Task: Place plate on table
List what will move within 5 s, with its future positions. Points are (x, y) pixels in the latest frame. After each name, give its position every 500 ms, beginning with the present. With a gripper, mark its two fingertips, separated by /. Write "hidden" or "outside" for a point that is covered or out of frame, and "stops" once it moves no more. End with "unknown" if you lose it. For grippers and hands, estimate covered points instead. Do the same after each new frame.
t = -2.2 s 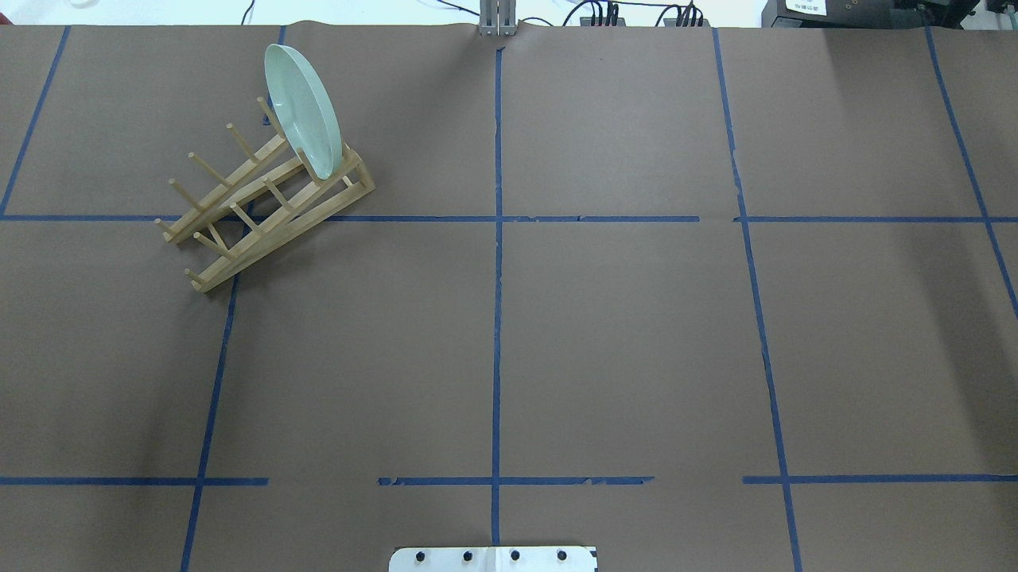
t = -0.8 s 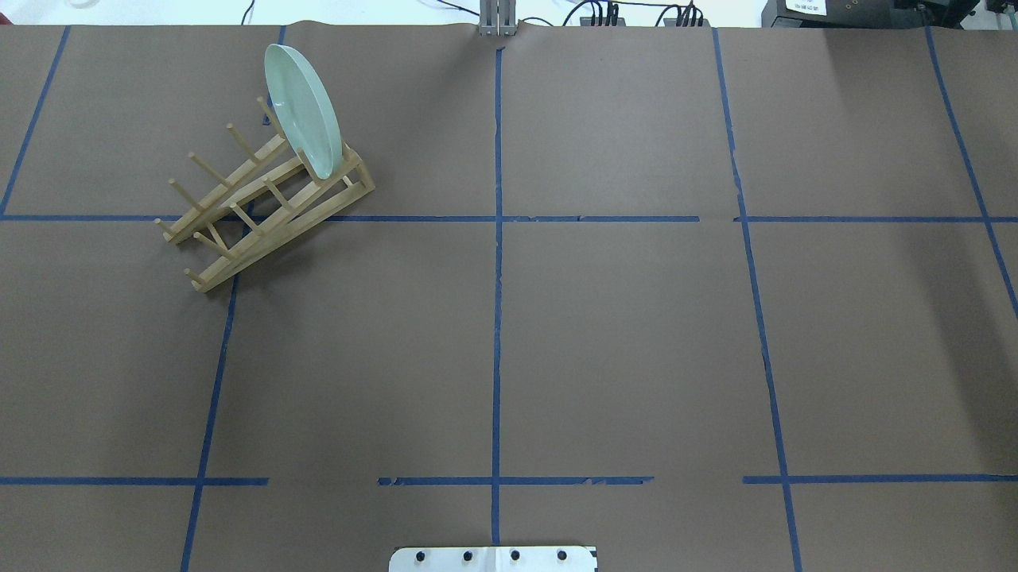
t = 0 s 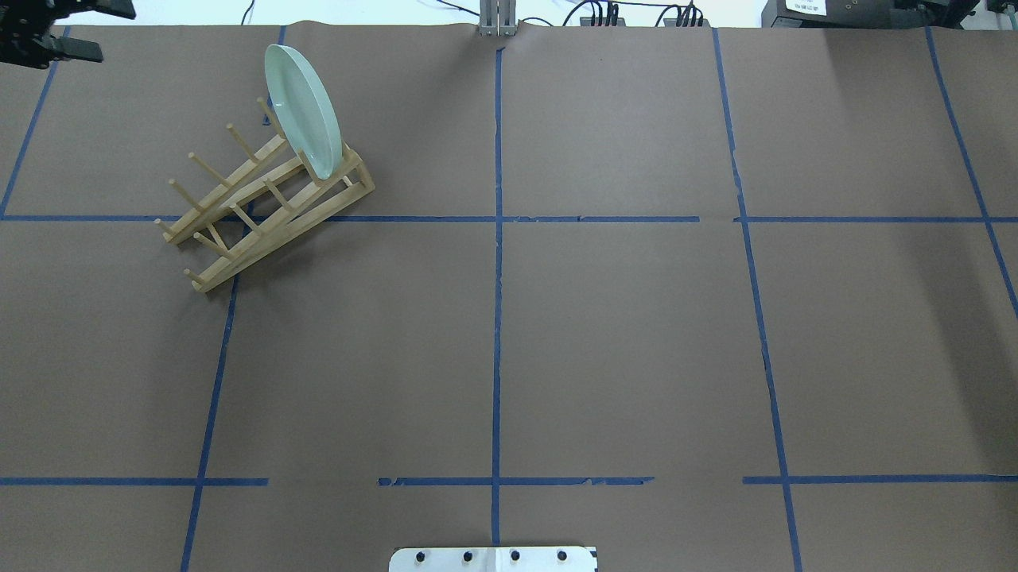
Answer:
pale green plate: (304, 111) (304, 111) (304, 111) (304, 111) (304, 111) (301, 108) (298, 105) (286, 99) (273, 93) (261, 88) (315, 189)
robot's left gripper: (101, 51)/(132, 12) (219, 67)/(240, 12) (278, 87)/(300, 40) (298, 82)/(313, 52) (306, 77)/(316, 58) (312, 64)/(312, 62) (294, 61)/(295, 59) (260, 22)/(260, 21) outside (272, 6)/(273, 4) (387, 131)/(388, 130)

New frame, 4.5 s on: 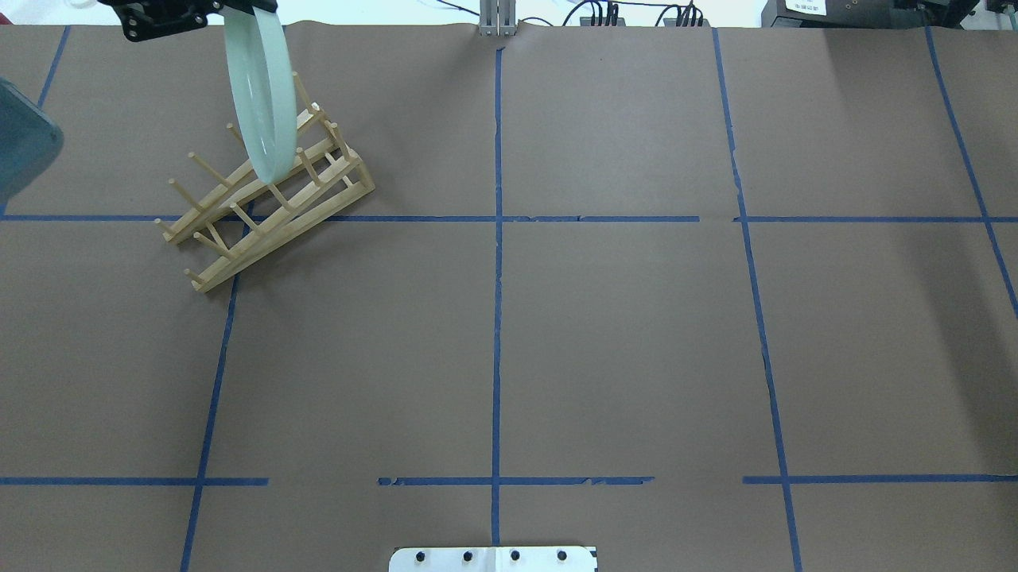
pale green plate: (261, 87) (316, 193) (367, 291) (356, 303) (341, 310) (350, 329) stops
robot's left gripper: (275, 9)/(276, 8) (390, 136)/(391, 134) (421, 258)/(423, 257) (394, 306)/(396, 306) (396, 332)/(397, 332) (391, 325)/(421, 336) (344, 211)/(414, 232) (198, 87)/(264, 121) (37, 74)/(94, 113) outside outside

